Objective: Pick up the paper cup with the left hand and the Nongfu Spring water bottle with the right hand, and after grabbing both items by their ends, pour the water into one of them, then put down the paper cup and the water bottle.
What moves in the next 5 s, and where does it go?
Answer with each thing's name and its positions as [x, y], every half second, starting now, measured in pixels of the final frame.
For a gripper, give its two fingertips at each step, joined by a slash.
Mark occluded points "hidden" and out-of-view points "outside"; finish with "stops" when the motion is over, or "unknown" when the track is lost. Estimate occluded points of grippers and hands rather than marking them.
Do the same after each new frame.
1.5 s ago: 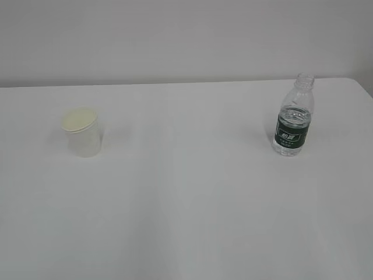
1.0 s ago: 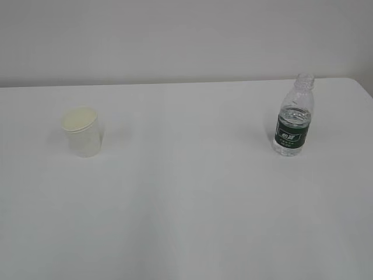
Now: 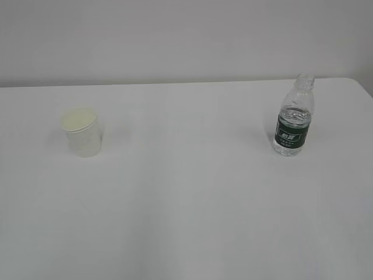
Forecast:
robot's left gripper: outside outside outside outside outside outside outside outside outside outside outside/[2, 171]
robot's right gripper: outside outside outside outside outside outside outside [362, 92]/outside [343, 142]/outside [334, 174]/[371, 164] [325, 185]/[360, 174]

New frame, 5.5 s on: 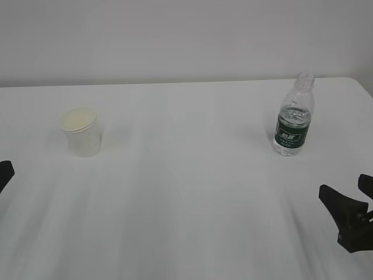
robot's left gripper: outside/[4, 165] outside/[17, 167] [4, 180]/[36, 182] [6, 171]/[38, 173] [6, 171]/[38, 173] [6, 171]/[38, 173] [6, 171]/[38, 173] [8, 164]/[40, 164] [12, 173]/[44, 174] stops
robot's right gripper: [324, 192]/[358, 182] [320, 193]/[354, 183] [318, 176]/[352, 166] [311, 178]/[343, 169] [303, 169]/[335, 160] [296, 163]/[327, 156] [295, 156]/[325, 150] [292, 158]/[322, 152] [291, 150]/[320, 144] [292, 145]/[321, 140] [295, 143]/[326, 140]

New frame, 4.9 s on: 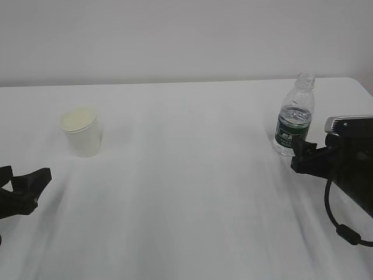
clear water bottle with green label: [294, 117] [294, 117] [294, 117] [294, 117] [294, 117] [294, 117] [294, 116] [292, 116] [291, 116] [290, 113] [292, 102]
robot's right gripper: [295, 143]/[326, 140] [286, 148]/[315, 144] [281, 146]/[310, 142] [277, 144]/[305, 140] [276, 136]/[304, 132] [275, 130]/[302, 126] [272, 127]/[299, 124] [273, 126]/[298, 122] [273, 126]/[296, 122] [270, 123]/[293, 117] [271, 114]/[293, 108]

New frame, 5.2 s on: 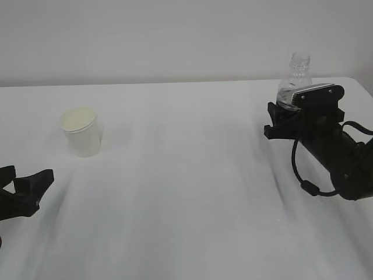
clear water bottle with green label: [293, 98] [294, 92] [307, 82] [312, 80] [310, 85] [310, 85] stops
robot's left gripper: [16, 173]/[47, 175] [16, 173]/[47, 175] [16, 173]/[47, 175] [20, 175]/[50, 178] [40, 173]/[68, 176] [53, 158]/[80, 162] [57, 159]/[85, 163] [60, 152]/[88, 154] [62, 152]/[89, 154] [63, 145]/[91, 148] [63, 137]/[91, 139]
robot's right gripper: [272, 108]/[295, 102] [273, 104]/[296, 97] [283, 92]/[308, 83] [285, 98]/[310, 89] [281, 100]/[306, 91] stops

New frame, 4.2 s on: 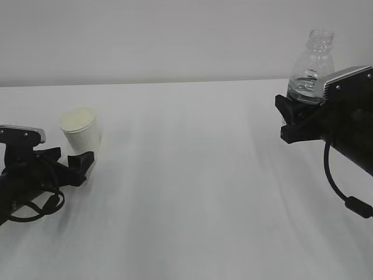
robot's left gripper: [61, 154]/[89, 157] [63, 143]/[91, 146] [64, 130]/[93, 132] [67, 120]/[95, 122] [68, 127]/[95, 129] [70, 131]/[96, 133] [70, 134]/[96, 136] [72, 132]/[97, 134] [73, 128]/[98, 129] [76, 128]/[97, 129] [81, 128]/[101, 131]

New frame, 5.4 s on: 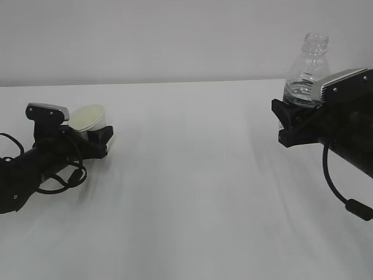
white paper cup: [90, 128] [92, 121] [95, 115] [108, 125] [118, 143] [138, 160] [167, 173] [188, 183] [197, 190] [206, 197] [212, 204]
clear water bottle with green label: [304, 89] [304, 89] [304, 89] [303, 90] [295, 94] [285, 101] [277, 107] [271, 114] [267, 117] [264, 119] [262, 116]
robot's left gripper: [88, 128]/[107, 131] [88, 113]/[107, 117] [99, 112]/[116, 119] [116, 121]/[130, 130] [130, 141]/[141, 153] [146, 155]/[155, 171] [179, 167]/[188, 186] [198, 173]/[208, 197] [210, 180]/[220, 207] [216, 185]/[225, 212] [223, 192]/[232, 222]
robot's right gripper: [276, 105]/[299, 95] [276, 105]/[299, 95] [276, 105]/[299, 95] [275, 106]/[298, 96] [269, 109]/[292, 98] [256, 119]/[276, 104] [250, 125]/[268, 108] [244, 132]/[260, 114] [238, 138]/[253, 117] [234, 137]/[249, 115] [233, 133]/[247, 111]

